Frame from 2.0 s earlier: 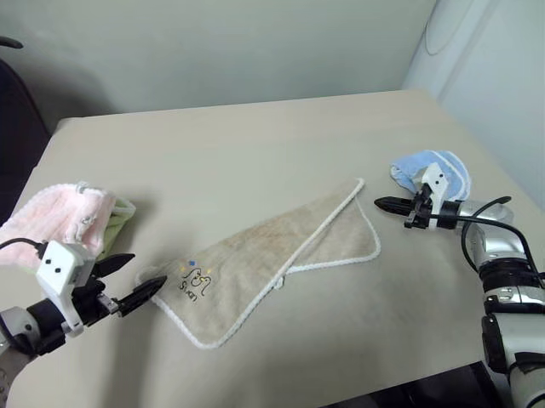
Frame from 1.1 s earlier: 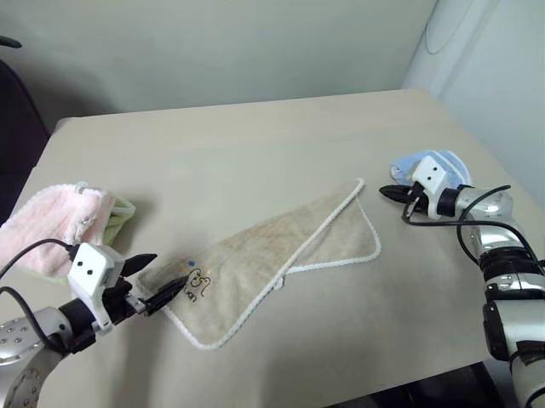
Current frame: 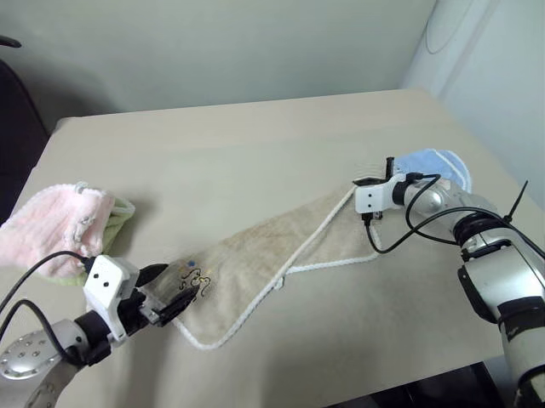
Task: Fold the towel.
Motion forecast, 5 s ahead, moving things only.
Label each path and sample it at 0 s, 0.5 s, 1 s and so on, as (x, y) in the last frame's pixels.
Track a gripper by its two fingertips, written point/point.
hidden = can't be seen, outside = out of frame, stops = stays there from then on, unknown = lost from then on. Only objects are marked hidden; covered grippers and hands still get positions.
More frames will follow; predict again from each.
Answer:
beige towel with white trim: (262, 259) (262, 259) (262, 259) (264, 258) (278, 228) (272, 207) (272, 202) (271, 212) (269, 223) stops
left gripper: (169, 265)/(199, 286) (189, 280)/(198, 329) (215, 313)/(209, 364) (214, 321)/(214, 326) (192, 210)/(192, 213) (183, 206)/(183, 210) (181, 242)/(181, 246) (180, 248)/(181, 251) (178, 253)/(180, 256) (171, 255)/(173, 258) (160, 253)/(179, 261)
right gripper: (353, 184)/(353, 181) (352, 183)/(351, 181) (355, 186)/(355, 184) (357, 184)/(357, 182) (374, 158)/(373, 156) (380, 165)/(379, 162) (381, 197)/(381, 194) (370, 180)/(370, 177) (359, 163)/(359, 161) (330, 163)/(330, 161) (337, 168)/(344, 143)

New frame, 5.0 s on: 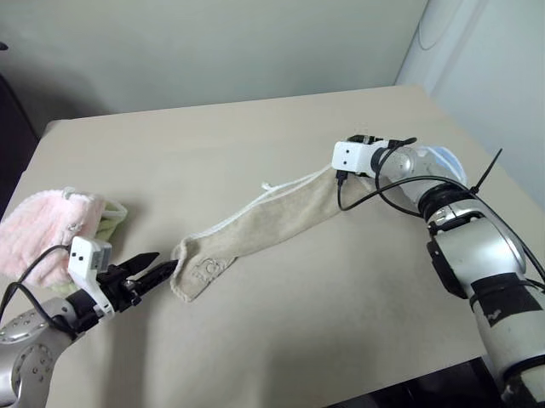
beige towel with white trim: (267, 222) (267, 222) (267, 222) (261, 223) (259, 223) (295, 211) (271, 219) (269, 228) stops
left gripper: (160, 253)/(179, 261) (164, 253)/(185, 269) (186, 265)/(202, 292) (203, 269)/(216, 298) (197, 259)/(215, 282) (197, 261)/(216, 284) (198, 254)/(217, 275) (192, 256)/(214, 275) (172, 246)/(195, 257) (188, 252)/(201, 257) (222, 263)/(223, 267)
right gripper: (337, 168)/(344, 143) (352, 169)/(356, 161) (361, 178)/(375, 190) (343, 178)/(359, 194) (336, 183)/(339, 186) (378, 167)/(381, 170) (318, 190)/(318, 188) (290, 231)/(291, 226) (304, 203)/(306, 192) (302, 182)/(303, 179) (293, 175)/(295, 173)

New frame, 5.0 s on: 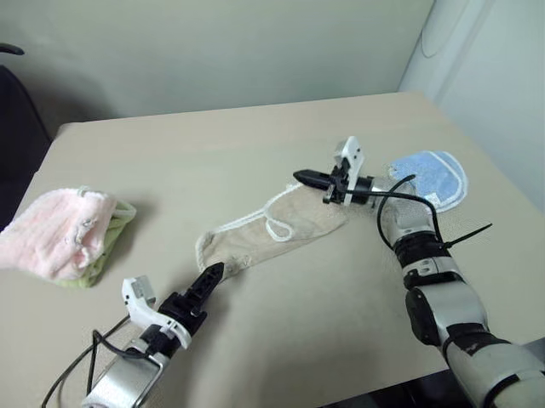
beige towel with white trim: (272, 229) (275, 230) (248, 228) (244, 227) (266, 224) stops
left gripper: (222, 263)/(223, 267) (220, 256)/(222, 258) (182, 235)/(185, 238) (186, 209)/(188, 212) (295, 226)/(295, 229) (293, 235)/(313, 252) (271, 191)/(291, 203) (240, 179)/(252, 183) (261, 227)/(262, 230) (248, 229)/(249, 232) (209, 232)/(211, 235)
right gripper: (293, 175)/(295, 173) (295, 161)/(296, 159) (299, 159)/(301, 157) (301, 158)/(303, 156) (303, 153)/(305, 150) (313, 158)/(314, 156) (311, 158)/(313, 155) (299, 180)/(301, 177) (277, 224)/(278, 221) (285, 221)/(288, 221) (295, 209)/(302, 212)

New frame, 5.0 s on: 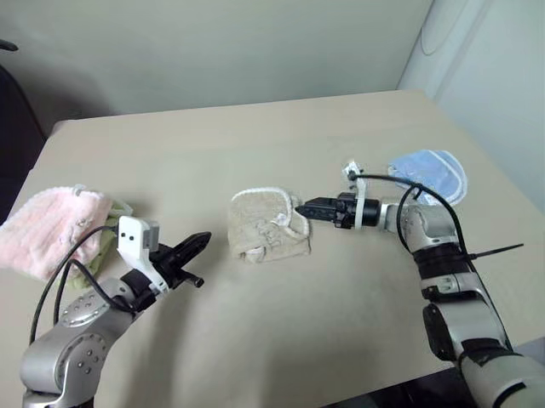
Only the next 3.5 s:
beige towel with white trim: (267, 225) (265, 225) (261, 227) (266, 220) (328, 201) (390, 181) (440, 166) (437, 164)
left gripper: (209, 232)/(211, 235) (206, 236)/(208, 239) (213, 237)/(215, 240) (216, 239)/(218, 241) (220, 240)/(222, 243) (224, 242)/(226, 244) (226, 241)/(228, 243) (194, 212)/(196, 214)
right gripper: (295, 209)/(302, 212) (287, 214)/(294, 219) (265, 223)/(272, 226) (275, 210)/(278, 212) (336, 192)/(341, 198) (398, 174)/(404, 184) (456, 154)/(466, 176) (350, 172)/(370, 160)

